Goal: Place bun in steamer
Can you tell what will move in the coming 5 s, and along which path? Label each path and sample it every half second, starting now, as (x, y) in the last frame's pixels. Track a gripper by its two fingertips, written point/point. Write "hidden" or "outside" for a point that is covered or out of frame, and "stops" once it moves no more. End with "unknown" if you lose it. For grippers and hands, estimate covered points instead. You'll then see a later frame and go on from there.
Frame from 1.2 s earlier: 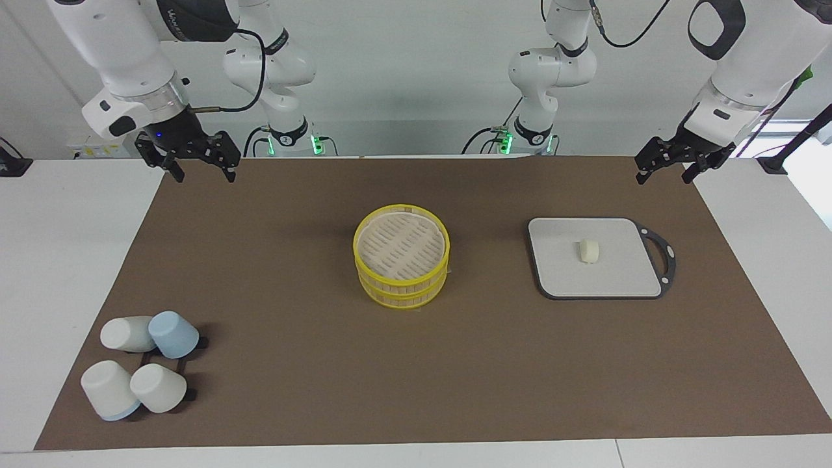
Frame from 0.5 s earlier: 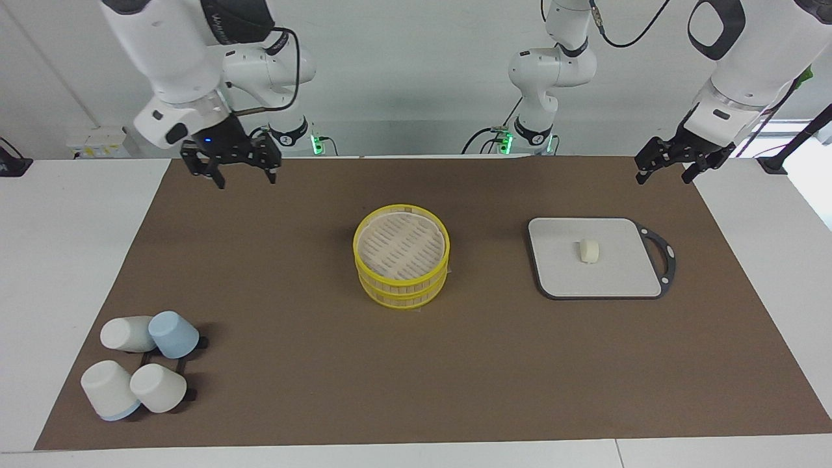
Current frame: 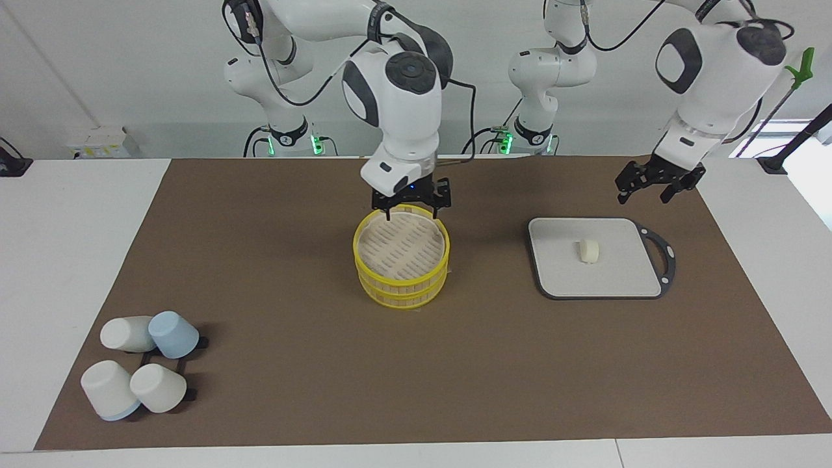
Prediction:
yellow-rimmed steamer lid: (402, 248) (402, 248) (402, 248) (401, 248) (346, 249) (223, 254) (171, 258) (169, 257) (211, 253) (331, 247) (396, 241)
small white bun: (589, 251) (589, 251) (589, 251) (591, 252) (585, 250) (527, 247) (443, 250) (416, 258) (413, 261) hidden hidden
robot's left gripper: (625, 200)/(664, 199) (572, 237)/(606, 239) (571, 247)/(604, 251) (579, 254)/(592, 256) (592, 249)/(606, 250) (506, 251)/(521, 248) (424, 254)/(439, 253) (405, 265)/(423, 264) (416, 258)/(451, 253) (529, 219)/(566, 212) (604, 202)/(641, 198)
robot's right gripper: (390, 218)/(432, 216) (424, 245)/(463, 243) (430, 243)/(463, 239) (442, 243)/(448, 242) (411, 241)/(414, 241) (263, 232)/(267, 231) (216, 233)/(219, 232) (218, 230)/(222, 229) (279, 233)/(282, 232) (404, 231)/(407, 231) (446, 234)/(450, 234)

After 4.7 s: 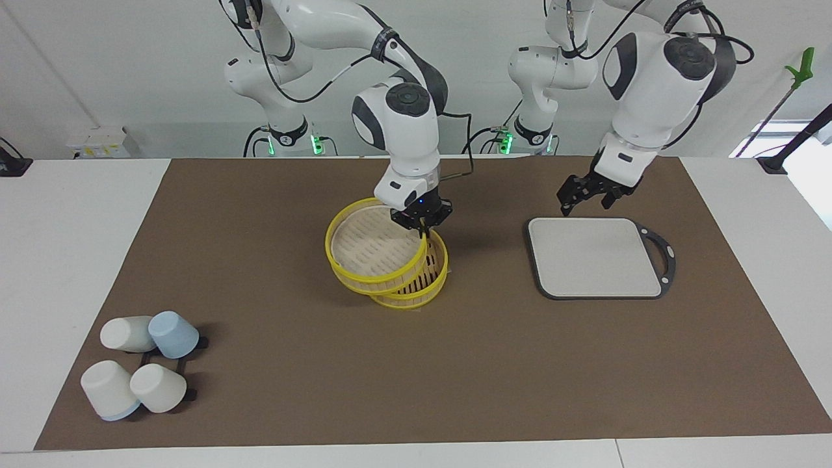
yellow-rimmed steamer lid: (377, 246) (403, 240) (398, 247) stops
robot's left gripper: (566, 213)/(603, 206) (612, 198)/(651, 195) (621, 188)/(660, 184) (625, 198)/(666, 195) (634, 187)/(676, 184) (642, 172)/(685, 169) (643, 169)/(685, 166) (638, 170)/(680, 167) stops
robot's right gripper: (422, 236)/(425, 236) (446, 235)/(449, 235) (442, 242)/(446, 242) (445, 245)/(448, 244) (442, 249)/(452, 247) (425, 245)/(462, 240) (333, 215)/(374, 217) (220, 179)/(264, 180) (227, 193)/(271, 191) (213, 194)/(257, 193) (167, 192)/(212, 192)

